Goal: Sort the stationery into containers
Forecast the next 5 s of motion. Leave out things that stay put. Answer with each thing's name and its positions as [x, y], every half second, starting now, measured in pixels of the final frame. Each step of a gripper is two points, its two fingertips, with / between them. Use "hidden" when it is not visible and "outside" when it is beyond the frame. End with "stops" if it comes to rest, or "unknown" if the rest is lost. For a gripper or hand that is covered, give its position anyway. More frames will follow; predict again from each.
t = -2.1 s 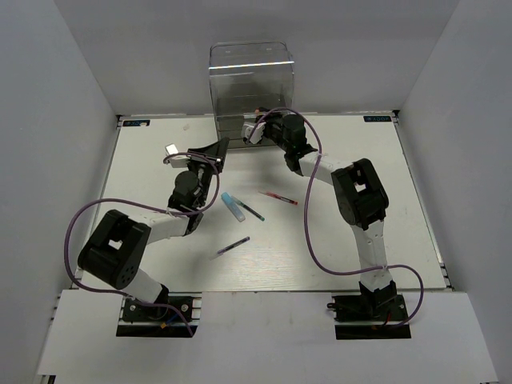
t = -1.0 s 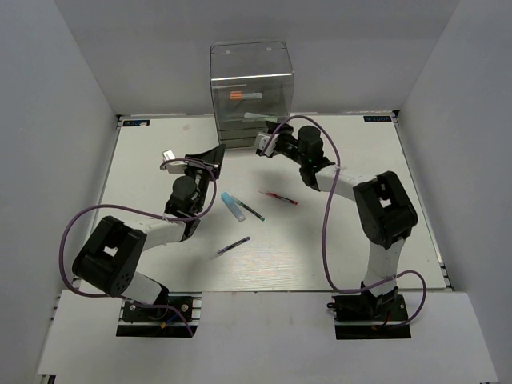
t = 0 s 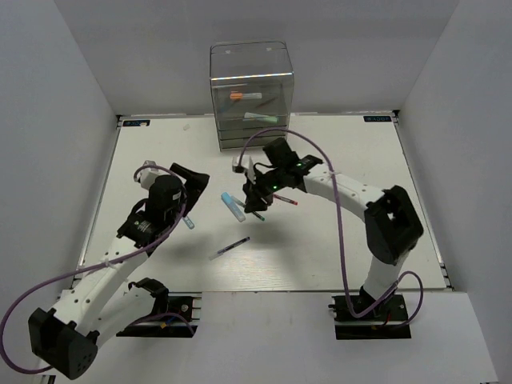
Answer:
blue highlighter: [233, 206] hidden hidden hidden [232, 204] [231, 201] [234, 193] [285, 181] [311, 173] stops
robot's left gripper: [193, 195]/[206, 176] [176, 218]/[188, 197] [176, 225]/[189, 203] [177, 225]/[189, 204] [177, 225]/[189, 204] [177, 225]/[189, 204] [184, 219]/[195, 198] [214, 194]/[221, 178] [242, 143]/[244, 137] [249, 125]/[250, 119] [246, 124]/[248, 117]
robot's right gripper: [244, 210]/[245, 203] [229, 217]/[234, 211] [234, 216]/[241, 208] [231, 216]/[238, 207] [227, 210]/[234, 201] [224, 205]/[228, 198] [223, 197]/[226, 193] [273, 171]/[278, 167] [304, 165]/[309, 162] stops

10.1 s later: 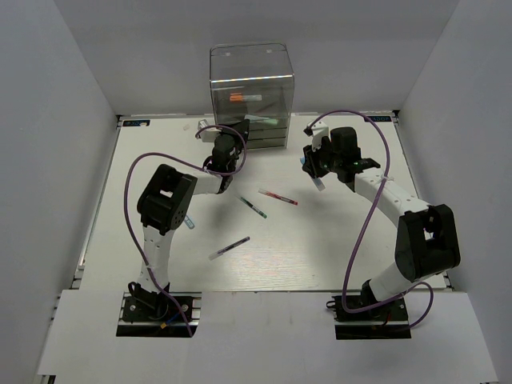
blue highlighter: [313, 174] [313, 174] [313, 174] [303, 161] [285, 145] [276, 127] [269, 118] [267, 106] stops
robot's left gripper: [247, 122]/[247, 119] [246, 118]/[247, 113] [246, 111]/[246, 108] [246, 109]/[246, 108] [245, 104]/[246, 103] [245, 102]/[245, 100] [245, 101]/[245, 100] [245, 102]/[245, 100] [244, 98]/[244, 97] [243, 98]/[243, 96] [240, 104]/[240, 102]
robot's right gripper: [304, 167]/[309, 164] [304, 167]/[309, 164] [304, 167]/[309, 163] [294, 157]/[298, 152] [275, 142]/[277, 135] [268, 125]/[269, 119] [259, 123]/[260, 118] [256, 104]/[257, 100] [256, 105]/[257, 100] [257, 105]/[259, 100] [261, 108]/[264, 102]

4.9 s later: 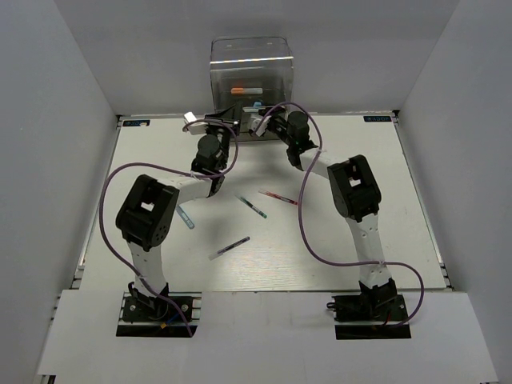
blue highlighter: [267, 105] [260, 97] stops
robot's left gripper: [241, 103]/[241, 102] [236, 106]/[236, 105] [230, 118]/[231, 116] [214, 162]/[225, 145] [224, 186]/[232, 178] [245, 151]/[247, 145] [250, 128]/[252, 121] [248, 129]/[250, 123] [249, 125]/[249, 123] [248, 125]/[248, 124] [245, 136]/[245, 135]
robot's right gripper: [261, 108]/[263, 102] [263, 119]/[266, 111] [268, 123]/[271, 116] [277, 148]/[279, 144] [283, 186]/[283, 185] [289, 199]/[290, 197] [291, 198]/[292, 196] stops

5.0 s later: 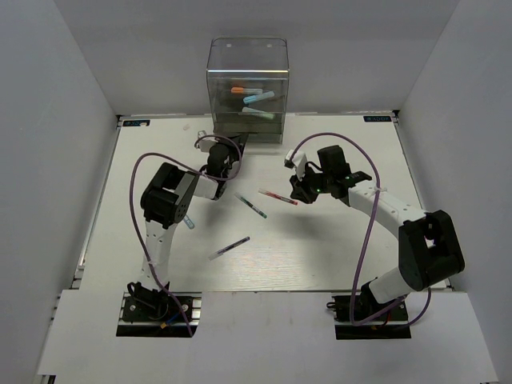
red pen: [278, 197] [278, 197] [278, 197] [278, 197] [278, 197] hidden hidden hidden hidden [259, 137] [259, 137]
robot's left gripper: [245, 135]/[245, 134] [245, 143]/[246, 139] [242, 149]/[246, 138] [228, 174]/[239, 160] [218, 213]/[233, 197] [224, 219]/[237, 201] [232, 210]/[244, 192] [231, 213]/[244, 196] [237, 208]/[248, 192] [240, 208]/[249, 198] [243, 208]/[244, 207]
robot's right gripper: [291, 196]/[292, 193] [290, 196]/[292, 192] [284, 202]/[289, 190] [278, 205]/[284, 194] [281, 200]/[282, 198] [274, 174]/[274, 173] [262, 130]/[262, 129] [263, 132]/[263, 131] [264, 140]/[266, 131] [273, 152]/[277, 143] [276, 163]/[281, 154]

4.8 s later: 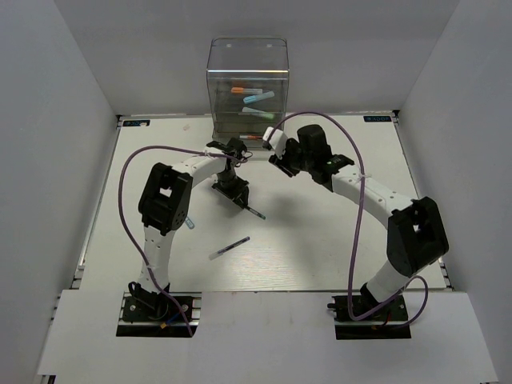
green pen: [249, 208] [250, 209] [253, 154] [255, 134] [257, 137] [258, 138] [258, 138] [258, 138] [258, 138] hidden hidden
purple pen: [230, 248] [230, 248] [230, 248] [230, 248] [230, 248] [230, 248] [230, 248] [230, 248] [239, 231] hidden hidden
robot's left gripper: [242, 208]/[245, 205] [246, 205]/[247, 204] [248, 145]/[249, 143] [241, 131]/[242, 129] [240, 132]/[242, 120] [236, 135]/[241, 120] [190, 196]/[207, 178] [174, 216]/[192, 197] [172, 225]/[189, 205] [172, 232]/[188, 211] [174, 234]/[190, 213]
robot's right gripper: [276, 165]/[280, 156] [276, 174]/[281, 163] [286, 179]/[289, 173] [293, 191]/[294, 188] [289, 205]/[293, 191] [282, 235]/[277, 217] [255, 249]/[248, 235] [241, 248]/[237, 238] [247, 237]/[247, 237] [267, 162]/[267, 162] [257, 127]/[257, 127]

